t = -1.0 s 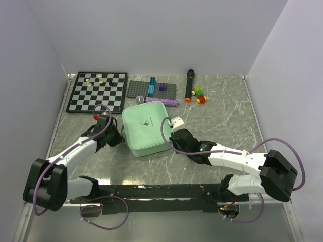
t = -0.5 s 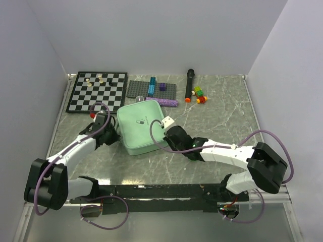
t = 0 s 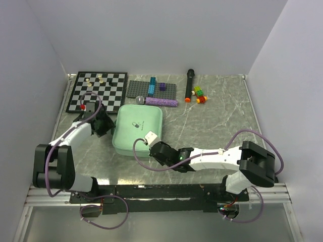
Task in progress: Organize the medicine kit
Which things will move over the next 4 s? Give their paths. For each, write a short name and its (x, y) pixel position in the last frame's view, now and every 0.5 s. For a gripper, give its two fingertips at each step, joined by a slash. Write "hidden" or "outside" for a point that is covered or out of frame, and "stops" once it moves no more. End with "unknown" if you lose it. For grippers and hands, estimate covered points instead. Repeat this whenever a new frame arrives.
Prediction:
mint green medicine case: (137, 131) (138, 131) (139, 131) (141, 130) (143, 130) stops
robot's left gripper: (106, 132)/(114, 126) (116, 133)/(128, 123) (125, 140)/(137, 132) (135, 140)/(135, 140) (138, 140)/(138, 140) (138, 139)/(138, 139) (137, 139)/(137, 139) (122, 133)/(135, 127) (87, 124)/(100, 113)
robot's right gripper: (159, 153)/(159, 153) (159, 153)/(159, 153) (160, 153)/(160, 153) (164, 151)/(164, 151) (169, 147)/(169, 147) (171, 144)/(171, 144) (174, 142)/(178, 140) (181, 135)/(190, 132) (198, 128)/(212, 130)

